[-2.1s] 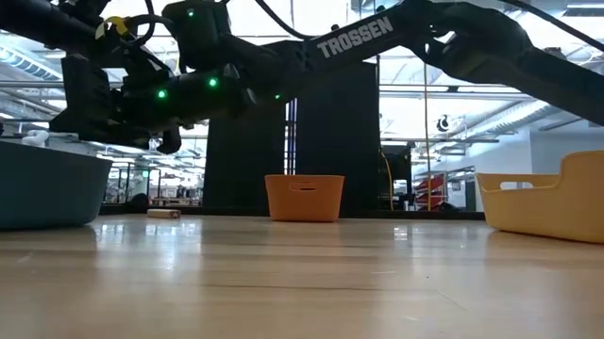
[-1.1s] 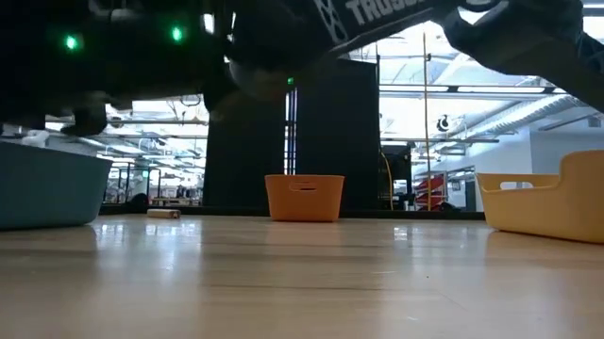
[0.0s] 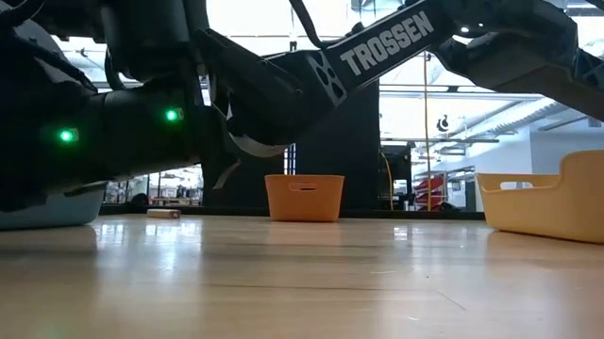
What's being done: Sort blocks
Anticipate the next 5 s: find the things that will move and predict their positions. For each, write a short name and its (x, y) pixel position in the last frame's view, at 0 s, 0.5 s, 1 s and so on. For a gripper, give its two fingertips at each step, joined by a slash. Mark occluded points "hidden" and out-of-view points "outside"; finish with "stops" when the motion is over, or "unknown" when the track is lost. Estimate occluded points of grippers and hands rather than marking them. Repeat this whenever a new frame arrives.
long wooden block: hidden hidden hidden (0, 226) hidden hidden hidden (75, 229) (186, 229) (197, 229) (197, 229)
robot's left gripper: (172, 32)/(169, 17) (172, 32)/(169, 17) (172, 35)/(169, 21) (172, 36)/(169, 21) (172, 36)/(169, 22) (172, 36)/(169, 22) (172, 36)/(170, 22) (172, 38)/(170, 24) (172, 39)/(170, 25) (172, 43)/(170, 30) (172, 47)/(171, 36)
robot's right gripper: outside outside (73, 196)/(73, 196) outside outside outside outside (61, 238)/(61, 238) (177, 150)/(177, 150) (189, 193)/(181, 188) (189, 208)/(175, 202)

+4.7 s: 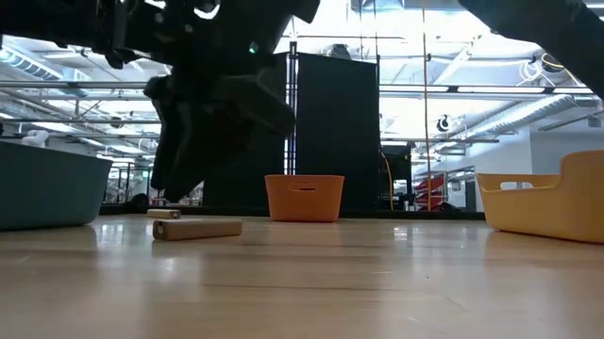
long wooden block: (197, 229) (197, 229) (200, 229) (183, 214) (104, 134) (55, 109) hidden hidden hidden hidden hidden
robot's left gripper: (172, 47)/(171, 36) (172, 48)/(171, 37) (164, 69)/(170, 66) (136, 83)/(151, 86) (132, 83)/(148, 86) (132, 83)/(148, 86) (132, 83)/(148, 86) (133, 83)/(149, 86) (133, 81)/(150, 82) (134, 75)/(151, 75) (154, 100)/(168, 101)
robot's right gripper: (170, 195)/(158, 186) (194, 211)/(179, 204) (204, 237)/(190, 232) (194, 233)/(190, 231) (64, 101)/(70, 99) (42, 110)/(57, 111) (52, 110)/(80, 115) (133, 125)/(154, 133) (159, 181)/(179, 186) (158, 189)/(175, 192) (172, 156)/(186, 162)

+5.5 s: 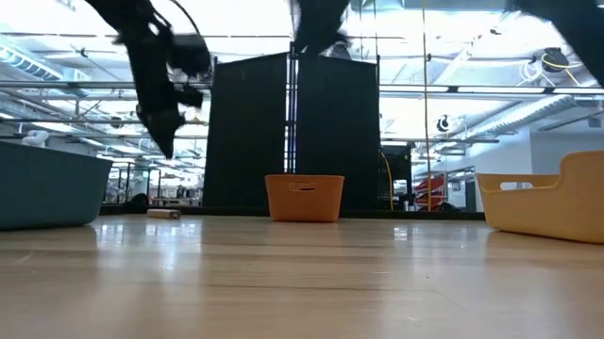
long wooden block: (163, 214) (163, 214) (177, 215) (198, 218) (209, 224) (220, 231) (226, 234) (226, 234) (208, 215) (166, 167) (101, 50)
robot's left gripper: (167, 150)/(171, 156) (164, 191)/(164, 191) (164, 212)/(164, 212) (195, 217)/(195, 217) (227, 237)/(227, 237) (235, 132)/(235, 132) (170, 30)/(170, 30) (153, 2)/outside outside outside (150, 11)/(152, 4)
robot's right gripper: (285, 75)/(293, 81) outside outside outside outside outside/(375, 33) (224, 146)/(252, 159) (201, 217)/(231, 217) (206, 249)/(236, 247) (154, 172)/(172, 172) (91, 50)/(106, 56)

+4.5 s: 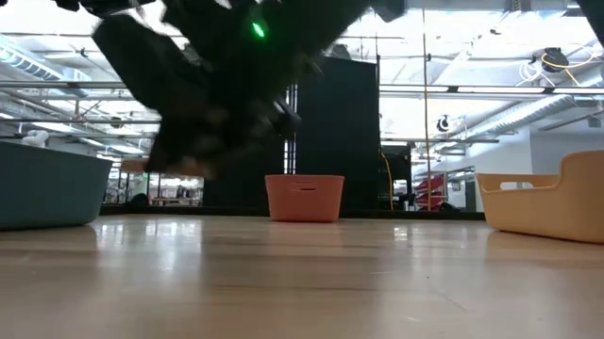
long wooden block: (166, 167) (101, 50) (86, 105) hidden hidden hidden hidden hidden hidden hidden hidden
robot's left gripper: outside (150, 11)/(152, 4) (136, 39)/(146, 39) (136, 43)/(147, 43) (146, 42)/(154, 41) (155, 46)/(156, 41) (150, 32)/(151, 24) outside (146, 26)/(139, 9) (145, 44)/(135, 26) (153, 64)/(141, 46)
robot's right gripper: (154, 172)/(172, 172) (91, 50)/(106, 56) (76, 96)/(90, 102) (29, 122)/(52, 130) (37, 93)/(68, 107) (207, 103)/(216, 106) (345, 31)/(344, 38) outside (425, 41)/(421, 54) (455, 71)/(449, 83) (460, 63)/(452, 76)

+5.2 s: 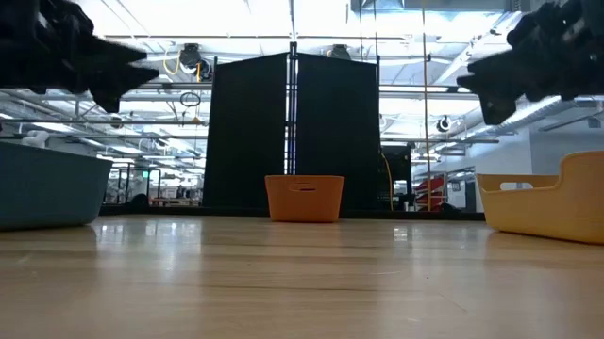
robot's left gripper: (155, 70)/(143, 53) (159, 87)/(153, 75) stops
robot's right gripper: (464, 69)/(455, 81) (501, 79)/(482, 91) (507, 115)/(490, 127) stops

